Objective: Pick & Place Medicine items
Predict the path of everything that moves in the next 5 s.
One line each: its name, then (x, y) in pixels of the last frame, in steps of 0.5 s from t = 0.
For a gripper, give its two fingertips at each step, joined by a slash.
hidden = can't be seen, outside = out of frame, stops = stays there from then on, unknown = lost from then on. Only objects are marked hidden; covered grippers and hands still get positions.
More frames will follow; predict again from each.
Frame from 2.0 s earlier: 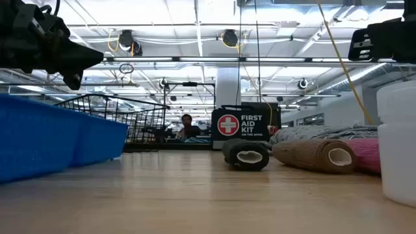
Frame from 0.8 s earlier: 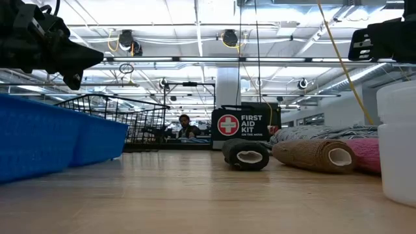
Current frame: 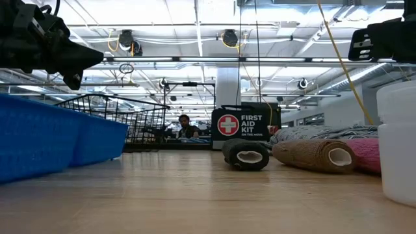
robot's right gripper: (372, 40)/(372, 40) (372, 40)/(372, 40) (372, 40)/(372, 40) (372, 40)/(372, 40) (368, 19)/(368, 19) (369, 7)/(369, 7) (321, 50)/(319, 55) (300, 64)/(305, 67) (300, 127)/(306, 128) (304, 129)/(307, 138) (330, 152)/(328, 157)

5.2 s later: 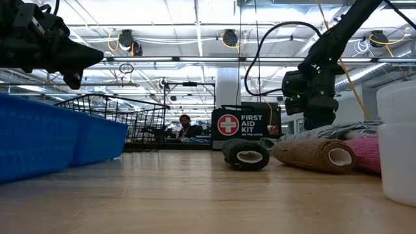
grey patterned hospital gown: (332, 136) (335, 126) (314, 123) (284, 106) (266, 82) (262, 73) (261, 72) (251, 74) (236, 73) (226, 64) (216, 54)
robot's left gripper: (105, 56)/(103, 54) (105, 56)/(103, 54) (105, 56)/(103, 54) (105, 56)/(103, 54) (105, 56)/(103, 54) (106, 50)/(105, 48) (107, 41)/(106, 38) (110, 43)/(108, 34) (131, 33)/(125, 4) (192, 6)/outside (214, 7)/outside
robot's right gripper: (336, 159)/(333, 161) (333, 164)/(333, 165) (301, 127)/(301, 126) (292, 75)/(292, 75) (285, 39)/(285, 39) (282, 20)/(282, 20) (278, 20)/(278, 20) (270, 23)/(270, 23) (256, 23)/(256, 23) (246, 11)/(246, 12) outside

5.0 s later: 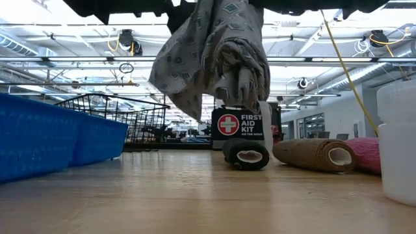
grey patterned hospital gown: (216, 54) (209, 52) (205, 51) (210, 43) (224, 45) (233, 47) (232, 46) (193, 43) (141, 50) (121, 76) (117, 97)
robot's left gripper: (214, 7)/outside (214, 9)/outside (209, 14)/outside (213, 16)/outside (233, 26)/(248, 13) (225, 26)/(239, 19) (233, 19)/(239, 15) (191, 5)/(193, 4) (126, 21)/(126, 18) (111, 65)/(112, 64) (110, 79)/(112, 77)
robot's right gripper: outside outside outside outside outside outside outside outside outside (247, 0)/(251, 0) (246, 4)/(249, 4)

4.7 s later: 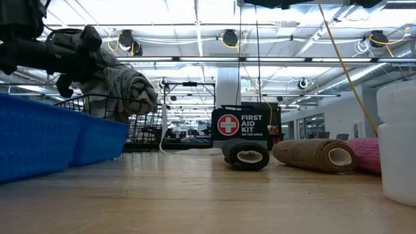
grey patterned hospital gown: (119, 89) (116, 103) (113, 105) (111, 107) (109, 109) (109, 109) (109, 121) (108, 128) (112, 127) (115, 126) (112, 119)
black wire basket: (112, 124) (102, 121) (95, 121) (89, 122) (83, 122) (83, 122) (83, 122) (88, 122) (94, 122) (101, 123) (98, 123)
robot's left gripper: (111, 69)/(112, 67) (108, 85)/(111, 80) (108, 78)/(115, 66) (113, 59)/(117, 46) (126, 31)/(130, 20) (133, 72)/(144, 69) (127, 113)/(139, 111) (122, 125)/(134, 124) (121, 118)/(133, 117) (128, 116)/(139, 115) (130, 93)/(140, 90)
robot's right gripper: (246, 3)/(249, 3) (246, 4)/(249, 4) (246, 4)/(249, 4) (246, 5)/(249, 5) (246, 5)/(249, 5) (246, 5)/(249, 5) (246, 8)/(249, 8) stops

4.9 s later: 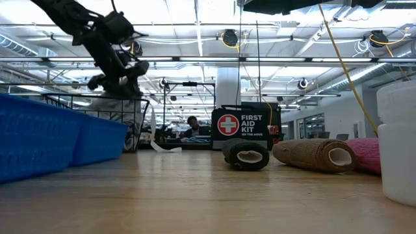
robot's left gripper: (131, 98)/(141, 95) (127, 87)/(137, 83) (126, 73)/(136, 69) (123, 80)/(138, 70) (121, 42)/(128, 23) (101, 16)/outside (102, 22)/outside stops
robot's right gripper: (245, 11)/(249, 11) (246, 11)/(249, 11) (245, 11)/(249, 11) (245, 11)/(249, 11) (250, 15)/(252, 15) outside/(283, 0) outside outside outside outside outside

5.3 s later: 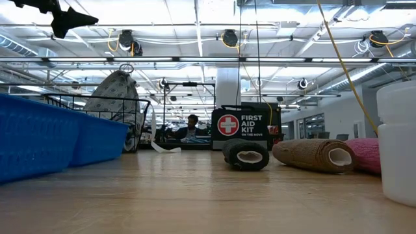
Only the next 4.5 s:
small translucent pill bottle: hidden hidden hidden (280, 59) (263, 74) (261, 75) (260, 74) (246, 74) (180, 86) (114, 98)
robot's left gripper: (102, 22)/outside (104, 7)/outside (105, 1)/outside (170, 41)/(170, 20) (231, 52)/(233, 35) (269, 65)/(276, 50) (268, 70)/(275, 59) (258, 51)/(261, 45) (174, 45)/(177, 38) (103, 81)/(103, 75)
robot's right gripper: outside outside (333, 25)/(327, 36) (269, 89)/(267, 92) (252, 94)/(250, 96) (250, 92)/(249, 94) (251, 92)/(249, 94) (250, 84)/(249, 90) (257, 85)/(254, 91) (253, 79)/(250, 84)

